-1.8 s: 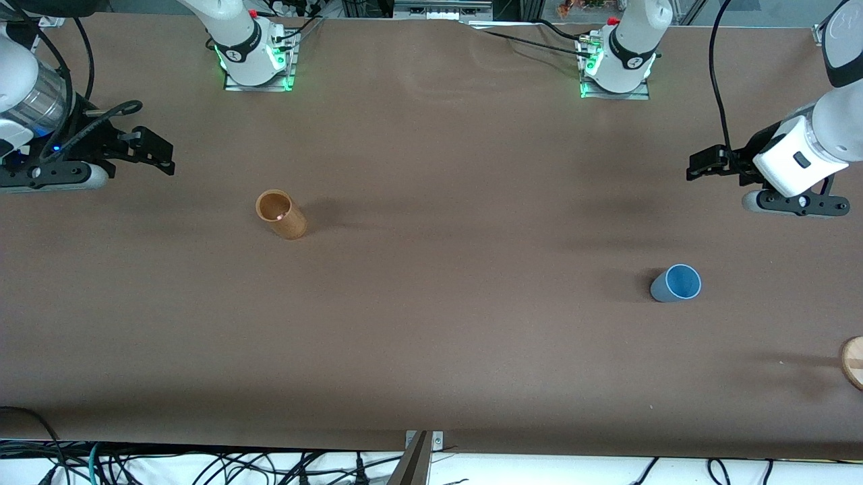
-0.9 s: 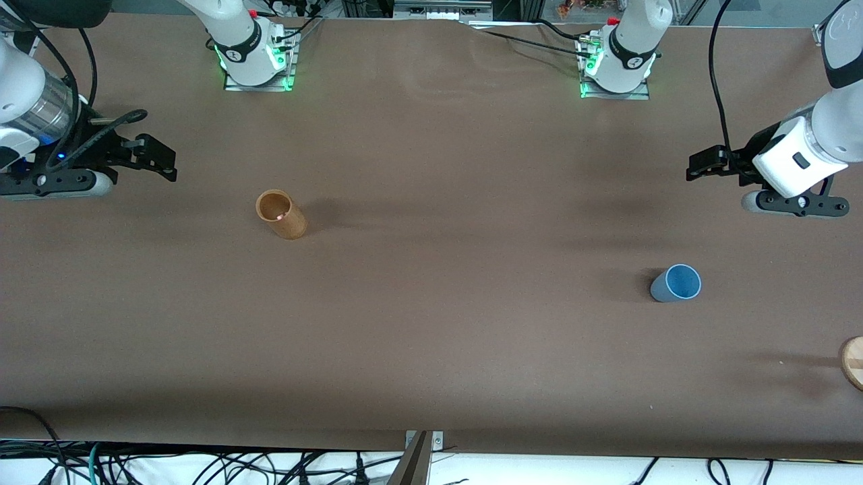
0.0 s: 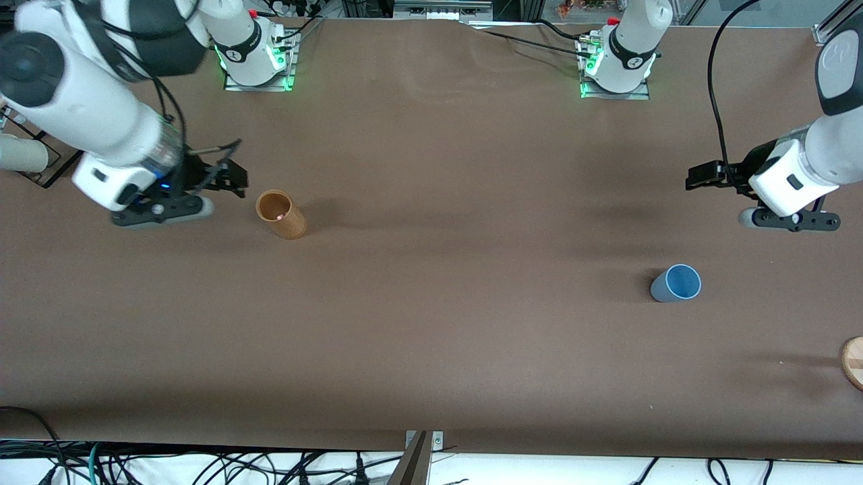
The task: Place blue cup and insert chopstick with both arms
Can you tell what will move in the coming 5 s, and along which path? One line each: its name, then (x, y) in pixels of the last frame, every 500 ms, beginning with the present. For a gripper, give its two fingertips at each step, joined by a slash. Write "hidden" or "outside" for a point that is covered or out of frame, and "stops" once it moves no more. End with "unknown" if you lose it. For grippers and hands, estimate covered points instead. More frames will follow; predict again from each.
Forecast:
blue cup: (676, 283) (676, 283) (676, 283) (676, 283) (676, 283) (675, 283) (659, 286) (617, 280) (542, 260) (471, 241) hidden
robot's left gripper: (688, 184)/(735, 188) (674, 222)/(717, 225) (653, 262)/(692, 262) (645, 271)/(683, 271) (640, 273)/(676, 273) (647, 273)/(660, 273) (655, 276)/(657, 276) (601, 277)/(603, 278) (521, 253)/(524, 253) (453, 234)/(456, 234) (448, 236)/(450, 236)
robot's right gripper: (190, 199)/(240, 191) (252, 213)/(293, 205) (265, 211)/(303, 203) (269, 213)/(302, 206) (272, 218)/(298, 213) (277, 220)/(290, 217) (270, 224)/(275, 222) (270, 225)/(273, 224) (261, 234)/(265, 233) (248, 230)/(252, 229) (243, 234)/(247, 233)

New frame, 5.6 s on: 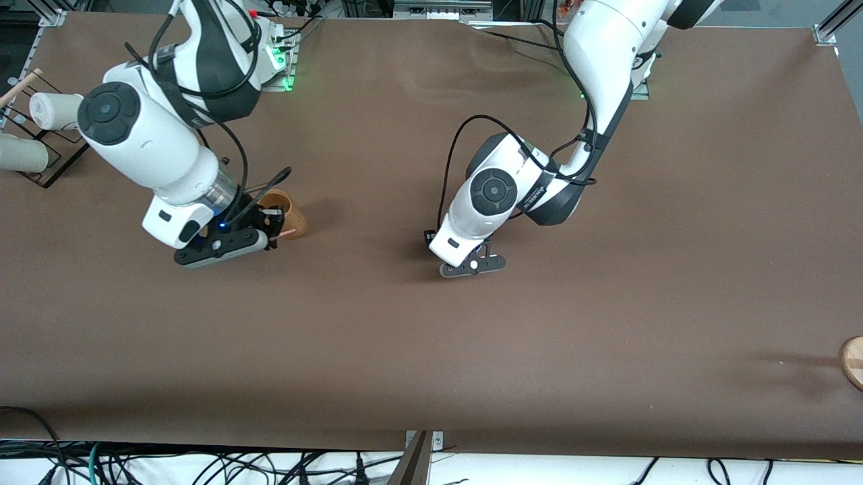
pink chopstick: (279, 234) (341, 227) (427, 218) (457, 218) (456, 228) (455, 238) (465, 249) stops
robot's left gripper: (434, 243)/(463, 240) (484, 244)/(527, 239) (605, 233)/(652, 230) (700, 195)/(752, 193) (710, 176)/(763, 179) stops
robot's right gripper: (271, 244)/(275, 242) (329, 234)/(333, 233) (418, 224)/(423, 224) (450, 221)/(454, 221) (448, 226)/(452, 225) (443, 230)/(454, 229) (429, 227)/(469, 224) (382, 230)/(426, 231) (286, 220)/(334, 219) (173, 188)/(222, 186) (143, 167)/(196, 164)

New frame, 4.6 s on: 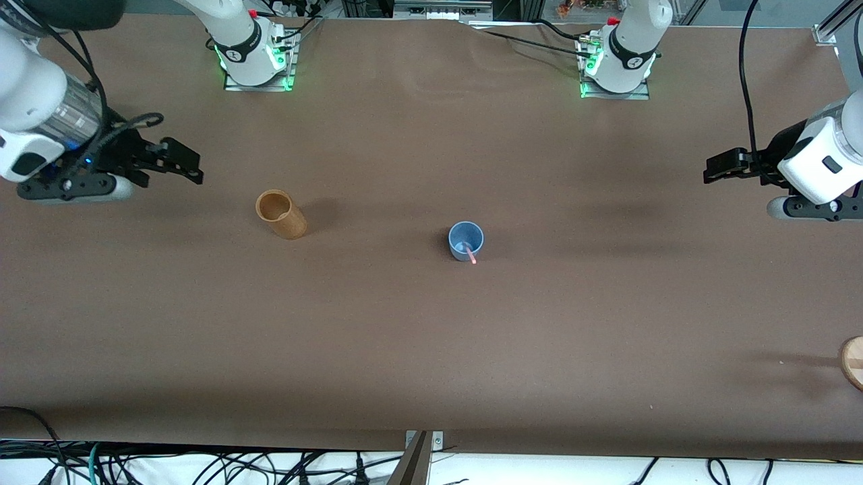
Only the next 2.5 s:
robot's right gripper: (152, 181)/(202, 178) (144, 167)/(197, 164) (142, 168)/(195, 165) (130, 169)/(183, 168) stops

